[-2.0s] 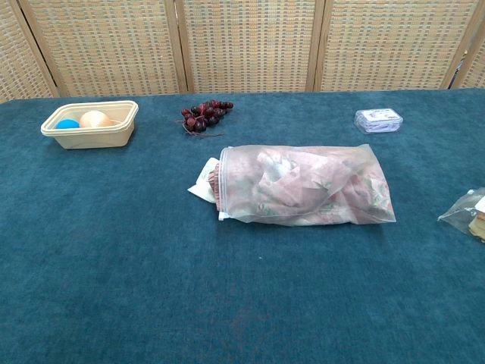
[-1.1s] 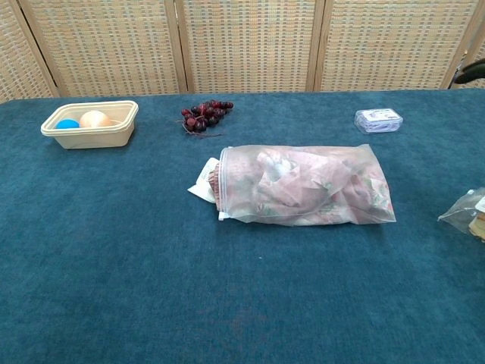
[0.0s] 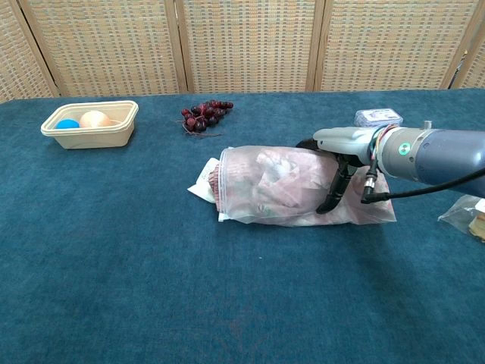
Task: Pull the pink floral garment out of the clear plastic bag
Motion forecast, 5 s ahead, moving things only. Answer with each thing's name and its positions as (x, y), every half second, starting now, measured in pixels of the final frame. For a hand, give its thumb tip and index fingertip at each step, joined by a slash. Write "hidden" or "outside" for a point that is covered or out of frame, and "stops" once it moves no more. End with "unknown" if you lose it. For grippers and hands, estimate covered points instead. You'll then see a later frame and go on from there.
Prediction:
pink floral garment: (300, 187) (286, 184) (245, 173) (228, 170) (225, 172) (223, 169) (224, 166) (219, 167) (210, 184) (221, 187) (226, 185)
clear plastic zip bag: (305, 187) (290, 185) (249, 174) (232, 170) (230, 173) (227, 169) (226, 167) (221, 168) (211, 186) (222, 189) (227, 187)
left robot hand: outside outside (53, 162)/(79, 117) (99, 167)/(123, 124) (132, 170)/(153, 128) (136, 174)/(167, 128) (142, 167)/(167, 134) (139, 155)/(154, 137) (137, 155)/(150, 141) (151, 154)/(163, 141) (158, 150)/(169, 137)
right robot hand: (318, 212)/(294, 155) (295, 193)/(286, 159) (257, 184)/(251, 146) (240, 180)/(235, 140) (238, 183)/(232, 142) (234, 181)/(228, 140) (233, 180)/(228, 138) (228, 182)/(224, 140) (239, 206)/(204, 137) (302, 219)/(248, 150) (329, 258)/(261, 208)

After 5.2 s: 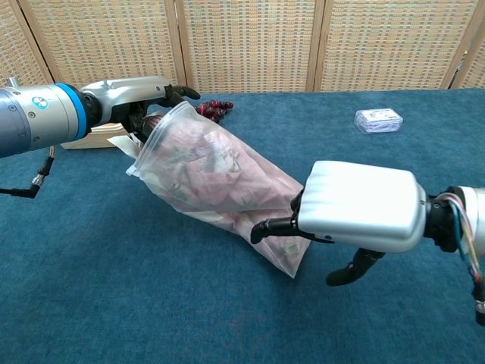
pink floral garment: (225, 184) (221, 184) (221, 185) (217, 183) (211, 181) (210, 181) (211, 184) (208, 178) (193, 163) (177, 146) (144, 99)
clear plastic zip bag: (226, 186) (222, 186) (222, 187) (217, 185) (211, 182) (210, 183) (211, 185) (209, 180) (235, 181) (268, 183) (318, 143)
left robot hand: (158, 148)/(169, 134) (152, 150)/(163, 136) (153, 152)/(164, 138) (151, 152)/(163, 138) (147, 150)/(158, 136) (143, 150)/(155, 136) (143, 152)/(154, 138) (136, 141)/(148, 128) (76, 95)/(88, 80) (4, 42)/(15, 24) outside
right robot hand: (327, 282)/(254, 242) (310, 280)/(239, 250) (298, 273)/(239, 248) (284, 262)/(242, 243) (276, 251)/(251, 241) (277, 251)/(270, 246) (281, 254)/(273, 249) (287, 249)/(279, 244) (321, 226)/(313, 221) (361, 199)/(353, 193) (408, 172)/(402, 164)

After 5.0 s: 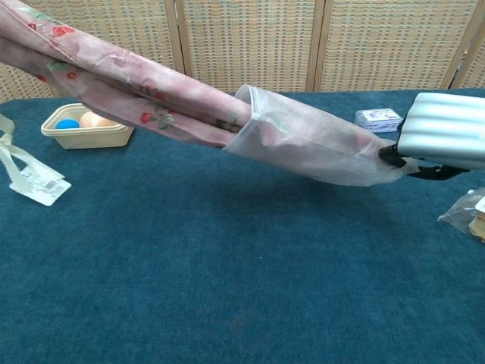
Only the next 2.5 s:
pink floral garment: (144, 99) (127, 138) (136, 150) (135, 159) (144, 179) (142, 179)
clear plastic zip bag: (318, 143) (378, 155) (404, 144) (409, 137) (393, 144) (388, 167)
right robot hand: (408, 172)/(402, 164) (465, 140)/(460, 132) (483, 124)/(483, 116) (483, 121)/(483, 113) (483, 159)/(435, 123) (483, 180)/(418, 99)

